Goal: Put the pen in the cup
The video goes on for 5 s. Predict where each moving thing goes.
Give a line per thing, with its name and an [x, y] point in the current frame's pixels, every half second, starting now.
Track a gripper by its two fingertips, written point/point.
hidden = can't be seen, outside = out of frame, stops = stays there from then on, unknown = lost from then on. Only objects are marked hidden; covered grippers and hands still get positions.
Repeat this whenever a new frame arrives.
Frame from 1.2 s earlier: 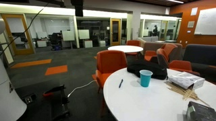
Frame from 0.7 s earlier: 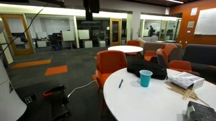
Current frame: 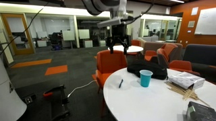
blue pen: [121, 83] [121, 83] [121, 83] [121, 83] [121, 83] [124, 83] [130, 75] [138, 65] [144, 65] [147, 67] [148, 68]
gripper: [125, 55]/[113, 54] [128, 70]/[116, 69] [126, 77]/[115, 76] [126, 81]/[116, 80] [123, 86]/[118, 85] [124, 84]/[123, 84] [128, 78]/[128, 78] [136, 66]/[136, 66] [145, 65]/[145, 65] [149, 67]/[149, 67] [150, 67]/[149, 67]

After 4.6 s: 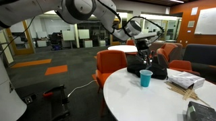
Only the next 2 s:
blue pen: [147, 67] [148, 68] [149, 68] [149, 71] [150, 76]

